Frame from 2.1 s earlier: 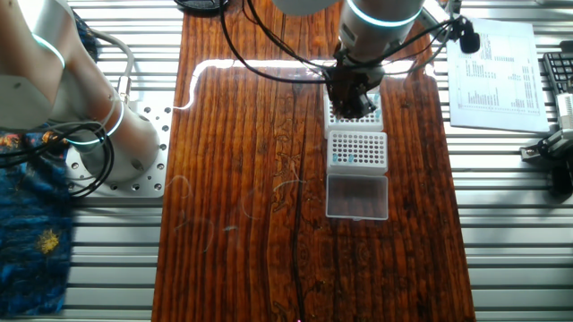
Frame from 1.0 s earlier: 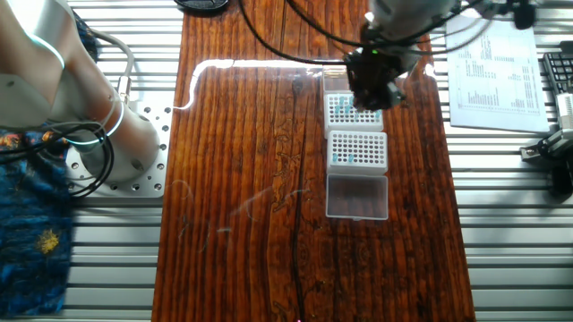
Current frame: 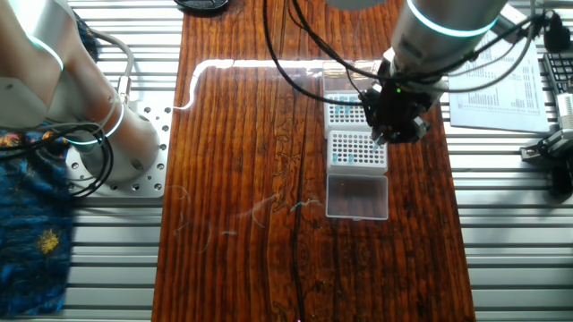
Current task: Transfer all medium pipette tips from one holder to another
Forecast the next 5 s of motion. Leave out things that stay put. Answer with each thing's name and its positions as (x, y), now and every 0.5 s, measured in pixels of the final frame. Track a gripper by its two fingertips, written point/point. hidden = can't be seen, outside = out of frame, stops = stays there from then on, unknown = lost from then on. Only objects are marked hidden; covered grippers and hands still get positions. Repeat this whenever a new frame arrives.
blue pipette tip: (377, 145) (378, 150) (378, 151) (375, 151) (370, 151) (366, 151) (366, 152) (365, 154) (364, 157) stops
gripper: (379, 140)/(381, 142) (379, 145)/(381, 146) (379, 146)/(381, 147) (377, 147)/(379, 149) (368, 147)/(370, 148) (369, 147)/(370, 148) (368, 148)/(369, 149) (366, 149)/(368, 151) (366, 151)/(368, 153) (366, 140)/(374, 147) (372, 116)/(378, 123)

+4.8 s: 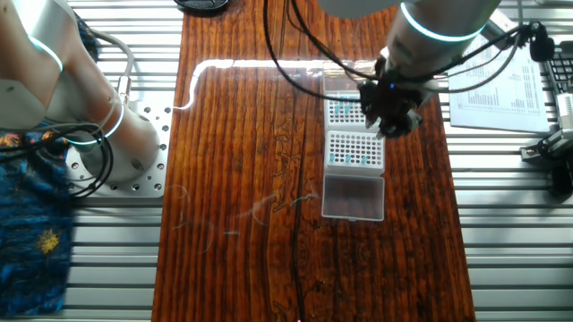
gripper: (372, 126)/(379, 133) (373, 104)/(379, 111) (388, 106)/(388, 106) (383, 110)/(389, 116) (381, 111)/(387, 117) (379, 110)/(385, 116) (377, 111)/(383, 118) (377, 112)/(382, 118) (379, 113)/(381, 114) (383, 102)/(385, 104) (392, 106)/(394, 108)

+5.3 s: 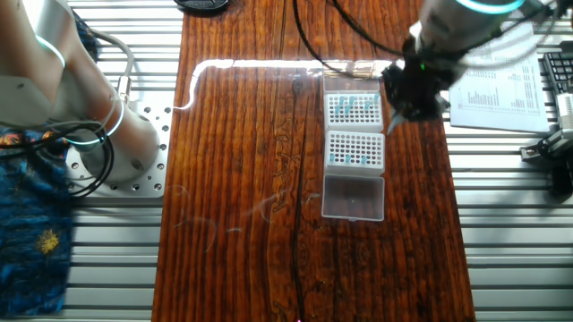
blue pipette tip: (393, 125) (390, 138) (387, 150) (384, 154) (382, 157) stops
gripper: (397, 119)/(399, 121) (395, 143)/(397, 145) (388, 148)/(390, 150) (384, 150)/(387, 152) (385, 152)/(387, 154) (381, 150)/(389, 156) (383, 141)/(390, 147) (382, 120)/(389, 127) (367, 100)/(373, 108) (358, 102)/(363, 109) (357, 104)/(362, 111)

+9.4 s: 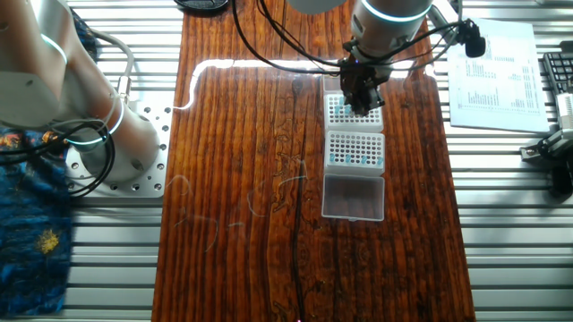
blue pipette tip: (347, 110) (348, 109) (349, 108) (354, 104) (362, 103) (365, 118) (361, 135) (356, 139) (353, 141) stops
gripper: (350, 106)/(354, 113) (349, 108)/(351, 112) (351, 107)/(352, 109) (354, 100)/(355, 102) (362, 94)/(363, 96) (370, 106)/(371, 108) (365, 130)/(367, 131) (362, 131)/(364, 133) (356, 133)/(358, 135) stops

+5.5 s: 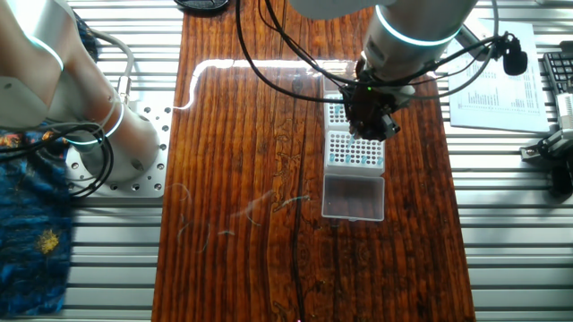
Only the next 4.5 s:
gripper: (356, 134)/(357, 135) (356, 134)/(357, 136) (356, 135)/(357, 137) (355, 137)/(357, 138) (353, 133)/(359, 140) (358, 117)/(364, 124) (360, 106)/(365, 114) (355, 107)/(360, 115) (352, 108)/(357, 115) (350, 108)/(355, 115)

